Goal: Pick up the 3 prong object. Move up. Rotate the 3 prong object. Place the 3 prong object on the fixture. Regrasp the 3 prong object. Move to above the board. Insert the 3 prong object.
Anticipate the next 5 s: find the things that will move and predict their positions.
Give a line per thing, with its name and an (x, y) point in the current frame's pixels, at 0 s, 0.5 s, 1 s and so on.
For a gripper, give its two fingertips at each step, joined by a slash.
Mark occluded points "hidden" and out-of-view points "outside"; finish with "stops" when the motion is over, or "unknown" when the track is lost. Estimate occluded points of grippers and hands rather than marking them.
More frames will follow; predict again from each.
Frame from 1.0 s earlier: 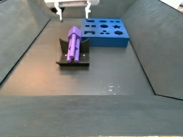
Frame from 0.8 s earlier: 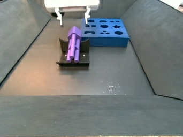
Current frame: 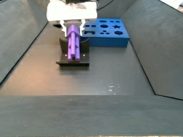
purple three-prong object: (74, 42) (70, 27) (66, 12) (62, 3) hidden hidden hidden hidden hidden (104, 2) (103, 2)
gripper: (70, 37)/(79, 36) (66, 24)/(76, 24) (63, 8)/(73, 8) outside outside outside outside outside outside outside outside

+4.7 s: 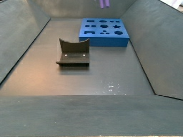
purple three-prong object: (104, 2) (103, 3) (101, 4) (101, 7) (102, 12) (102, 14) (103, 15) (102, 15) (102, 16) (103, 17) (104, 18)
blue board with holes: (104, 32) (104, 32) (104, 32) (104, 32) (104, 32) (104, 32) (104, 32) (104, 32) (105, 33) (107, 34) (109, 34)
gripper: outside outside outside outside (96, 1)/outside (96, 4)/(100, 1) (95, 8)/(99, 5) (93, 8)/(98, 5) (90, 7)/(94, 4) (90, 11)/(94, 7) (93, 12)/(97, 8)

